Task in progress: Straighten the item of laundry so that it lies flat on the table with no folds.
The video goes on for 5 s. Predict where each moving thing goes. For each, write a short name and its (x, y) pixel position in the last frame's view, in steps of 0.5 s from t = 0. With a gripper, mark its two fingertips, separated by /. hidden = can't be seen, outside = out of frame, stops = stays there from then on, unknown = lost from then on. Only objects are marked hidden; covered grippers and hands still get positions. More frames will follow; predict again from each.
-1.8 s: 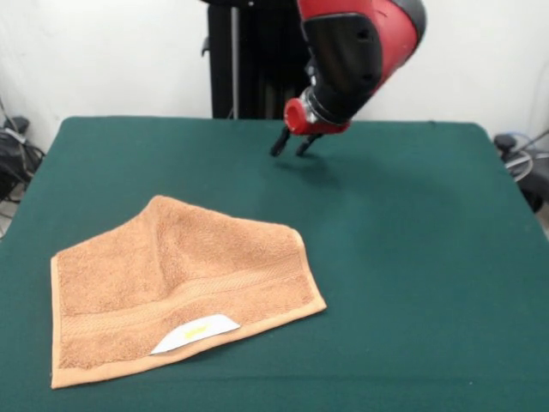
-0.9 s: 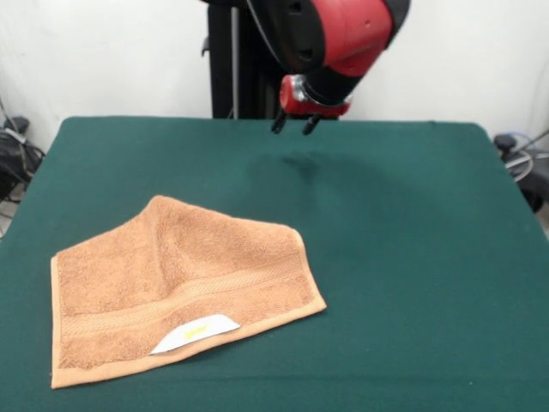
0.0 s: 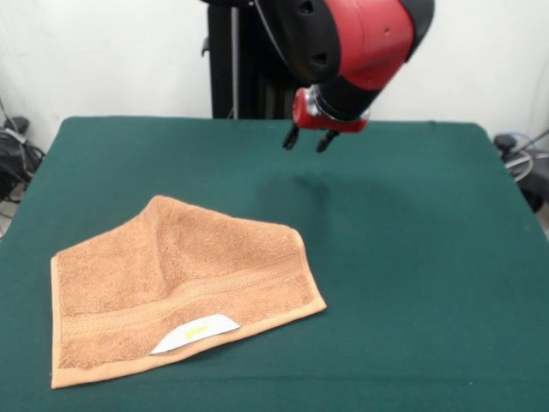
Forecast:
gripper: (316, 148)/(293, 147) (319, 170)/(296, 169) (321, 182)/(297, 181) (318, 184)/(295, 184) (329, 185)/(305, 187) (331, 190)/(306, 192) (329, 205)/(302, 206) (340, 213)/(316, 215) (365, 221)/(343, 224) (375, 243)/(358, 247) (366, 248)/(353, 252)

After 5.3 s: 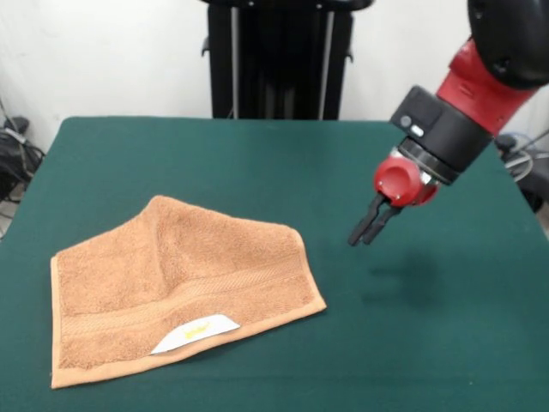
gripper: (364, 243)/(354, 245) (356, 220)/(353, 223) (331, 205)/(328, 209) (303, 194)/(300, 199) (293, 190)/(291, 196) (295, 190)/(293, 195) (294, 163)/(288, 163) (281, 144)/(274, 143) (291, 152)/(284, 151) (289, 161)/(282, 162) (269, 162)/(261, 164)

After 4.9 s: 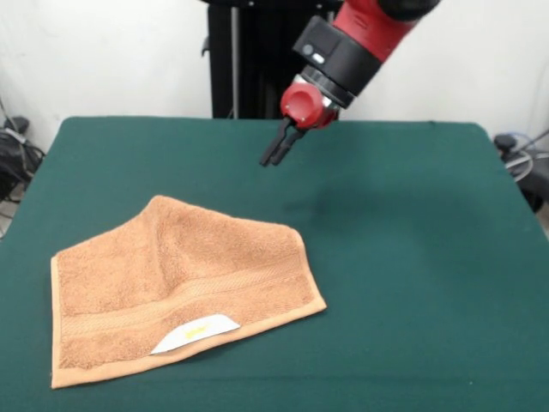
gripper: (273, 163)/(265, 164) (258, 157)/(251, 158) (266, 153)/(259, 154) (306, 143)/(299, 142) (331, 136)/(326, 135) (321, 120)/(318, 118) (302, 114)/(300, 111) (292, 114)/(289, 111) (288, 115)/(284, 111) (281, 111)/(278, 108) (283, 111)/(280, 108)

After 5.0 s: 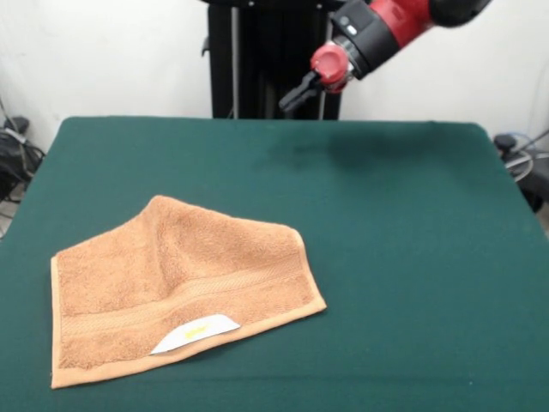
gripper: (283, 111)/(280, 108) (280, 112)/(276, 109) (280, 118)/(275, 114) (283, 132)/(278, 128) (290, 144)/(285, 141) (292, 154)/(286, 150) (295, 168)/(289, 164) (297, 172)/(292, 169) (297, 175)/(291, 171) (291, 180)/(285, 176) (288, 184)/(281, 180)

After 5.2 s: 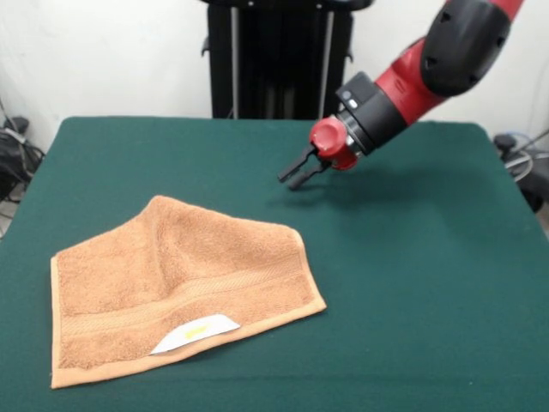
gripper: (287, 186)/(280, 182) (287, 189)/(280, 184) (287, 189)/(279, 184) (290, 190)/(282, 185) (298, 194)/(291, 189) (310, 201)/(303, 195) (311, 203)/(303, 197) (311, 206)/(303, 199) stops

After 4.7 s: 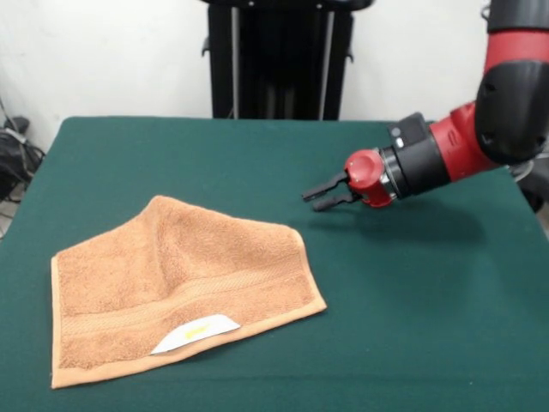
gripper: (311, 209)/(303, 202) (312, 210)/(304, 203) (312, 210)/(306, 204) (312, 211)/(306, 209) (313, 212)/(306, 212) (313, 213)/(306, 213) (315, 214)/(308, 215) (318, 217)/(311, 220) (322, 222)/(316, 224) (329, 226)/(322, 228) (335, 232)/(328, 233)

